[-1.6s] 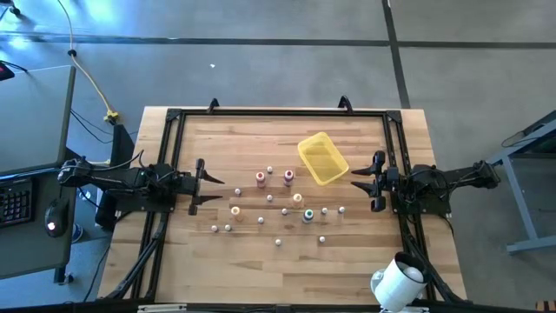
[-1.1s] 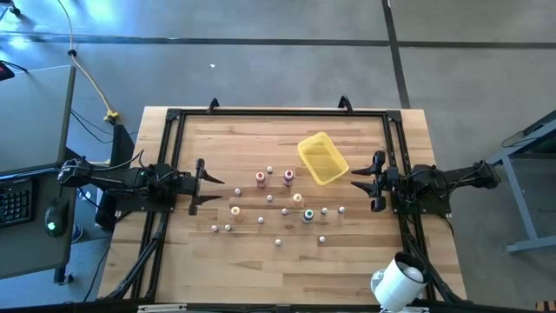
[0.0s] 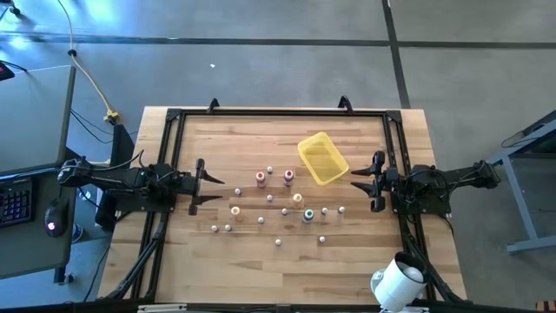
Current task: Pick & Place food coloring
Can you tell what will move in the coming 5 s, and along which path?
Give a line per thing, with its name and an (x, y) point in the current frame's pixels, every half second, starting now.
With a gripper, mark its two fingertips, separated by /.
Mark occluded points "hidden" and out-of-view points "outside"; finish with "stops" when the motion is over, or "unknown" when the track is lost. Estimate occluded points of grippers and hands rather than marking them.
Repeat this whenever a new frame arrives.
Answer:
robot's right gripper: (351, 183)/(351, 173) (352, 181)/(352, 172) (368, 155)/(370, 147) (359, 166)/(359, 157) (310, 200)/(309, 190) (303, 224)/(301, 214) (302, 220)/(301, 210) (304, 215)/(304, 206) (306, 219)/(306, 210) (309, 219)/(308, 211) (304, 218)/(304, 211)

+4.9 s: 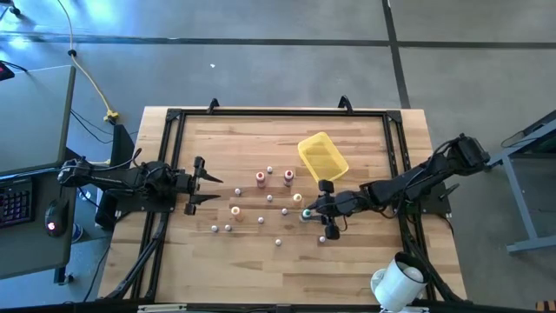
green food coloring bottle: (305, 215) (318, 187) (323, 158) (324, 140) stops
orange food coloring bottle: (297, 201) (297, 201) (297, 201) (297, 201) (297, 201) (297, 201) (297, 201) (297, 201) (296, 197) (297, 176) (316, 145)
robot's right gripper: (305, 218)/(304, 211) (317, 198)/(318, 192) (328, 141)/(333, 137) (321, 139)/(325, 136) (317, 137)/(324, 131) (306, 158)/(309, 149) (296, 199)/(297, 189) (295, 201)/(296, 192) (295, 199)/(296, 193) (300, 171)/(303, 165) (315, 142)/(319, 138)

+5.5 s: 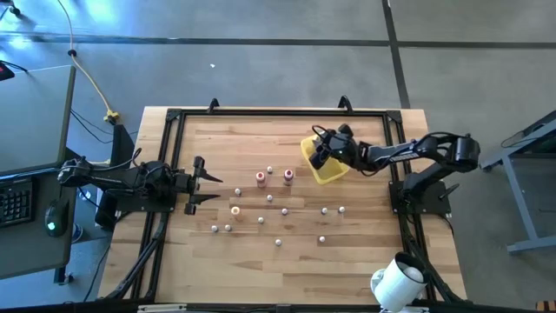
robot's left gripper: (224, 183)/(221, 196) (224, 183)/(221, 196) (221, 165)/(221, 179) (243, 161)/(247, 173) (259, 171)/(263, 182) (259, 165)/(263, 176) (262, 169)/(266, 179) (261, 164)/(266, 174) stops
robot's right gripper: (313, 141)/(318, 136) (310, 133)/(315, 127) (307, 153)/(309, 144) (311, 157)/(314, 148) stops

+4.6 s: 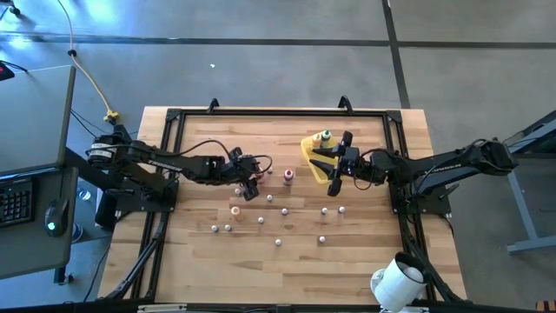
red food coloring bottle: (260, 177) (260, 177) (260, 175) (282, 156) (301, 142) (306, 142) (308, 144) stops
robot's left gripper: (257, 166)/(261, 176) (259, 163)/(264, 174) (264, 163)/(267, 168) (280, 137)/(284, 144) (304, 131)/(307, 137) (307, 132)/(310, 138) (302, 129)/(306, 137) (296, 121)/(301, 130) (242, 111)/(247, 123) (215, 132)/(219, 142) (229, 151)/(231, 161)
robot's right gripper: (310, 160)/(313, 151) (310, 160)/(313, 151) (310, 160)/(313, 151) (318, 155)/(321, 146) (319, 153)/(323, 144) (319, 153)/(323, 145) (319, 153)/(323, 145) (319, 155)/(322, 147) (302, 167)/(304, 159) (290, 175)/(291, 168) (280, 178)/(281, 171)

